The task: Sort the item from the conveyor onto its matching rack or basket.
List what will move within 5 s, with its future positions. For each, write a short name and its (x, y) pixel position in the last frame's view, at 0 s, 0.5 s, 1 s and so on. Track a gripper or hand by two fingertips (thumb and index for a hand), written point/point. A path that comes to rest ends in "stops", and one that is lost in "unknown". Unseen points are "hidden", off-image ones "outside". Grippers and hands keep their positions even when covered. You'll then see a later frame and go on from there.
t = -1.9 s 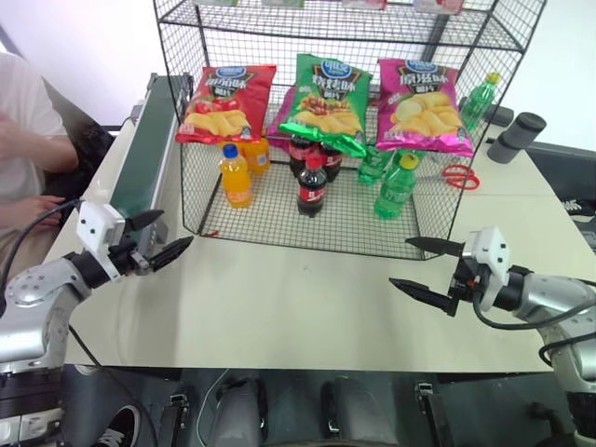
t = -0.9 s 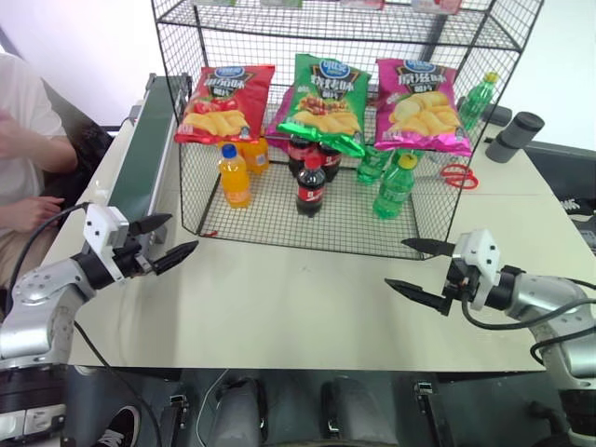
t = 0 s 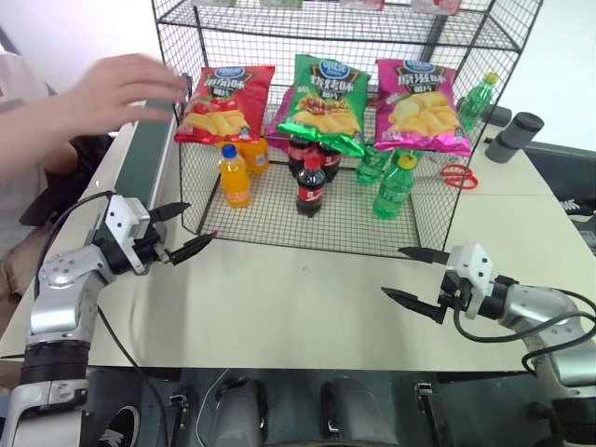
green chip bag: (325, 104) (325, 104) (284, 110) (63, 88) (149, 37) (164, 101) (158, 107) (153, 113) (146, 121) (142, 134) (136, 147)
left gripper: (191, 205)/(215, 234) (194, 213)/(217, 241) (193, 215)/(216, 245) (197, 218)/(220, 248) (197, 221)/(220, 250) (196, 226)/(218, 255) (190, 227)/(213, 256) (184, 227)/(209, 257) (181, 228)/(205, 259) stops
right gripper: (398, 250)/(381, 288) (403, 253)/(387, 293) (407, 251)/(391, 291) (408, 246)/(391, 285) (399, 241)/(385, 281) (394, 241)/(379, 281) (387, 238)/(373, 278) (381, 235)/(366, 275) (373, 235)/(360, 273) (368, 233)/(355, 272) (365, 234)/(353, 272)
hand on the left: (171, 115)/(186, 94) (298, 84)/(314, 77) (259, 82)/(268, 77) (30, 22)/(42, 19) (125, 41)/(129, 34) (177, 101)/(182, 108) outside outside outside outside outside

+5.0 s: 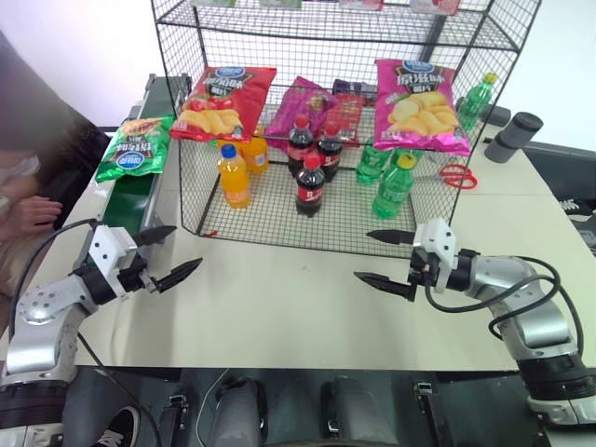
green chip bag: (136, 147) (132, 162) (126, 178) (123, 195) (115, 216) (102, 235) (93, 238) (126, 244) (214, 255) (240, 244) (267, 255)
left gripper: (178, 226)/(203, 258) (171, 230)/(197, 261) (165, 229)/(193, 261) (113, 239)/(147, 272) (75, 241)/(110, 277) (78, 239)/(108, 275) (89, 248)/(105, 260) (123, 247)/(129, 248) (188, 238)/(190, 245) (221, 220)/(223, 226) (232, 212)/(235, 219)
right gripper: (365, 234)/(353, 272) (359, 234)/(347, 273) (355, 234)/(344, 273) (323, 241)/(316, 283) (303, 245)/(300, 289) (310, 240)/(306, 283) (324, 230)/(318, 273) (332, 227)/(324, 269) (335, 237)/(329, 278) (346, 242)/(351, 281) (341, 229)/(338, 267)
hand on the right: (50, 198)/(62, 205) (51, 198)/(63, 204) (48, 199)/(62, 204) (48, 195)/(62, 200) (45, 194)/(58, 199) (42, 194)/(56, 198) (42, 194)/(55, 198) (41, 195)/(53, 200) (41, 196)/(54, 200) (21, 205)/(31, 215) outside

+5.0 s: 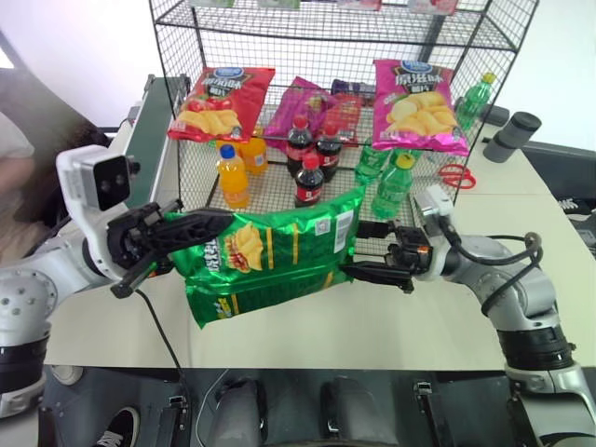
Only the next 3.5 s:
green chip bag: (267, 255) (284, 254) (297, 260) (334, 183) (361, 109) (350, 94) (332, 94) (314, 93)
left gripper: (232, 212)/(235, 219) (246, 205)/(250, 210) (244, 200)/(241, 212) (208, 200)/(218, 223) (198, 194)/(218, 224) (200, 194)/(224, 224) (202, 195)/(229, 225) (205, 196)/(235, 225)
right gripper: (341, 229)/(338, 267) (333, 253)/(331, 304) (327, 267)/(324, 284) (352, 203)/(348, 210) (391, 119)/(390, 118) (376, 101)/(378, 97) (349, 99)/(352, 95) (321, 97)/(326, 93)
hand on the right: outside (21, 222)/(28, 233) (40, 215)/(53, 215) (44, 210)/(59, 209) (46, 198)/(60, 200) outside outside outside

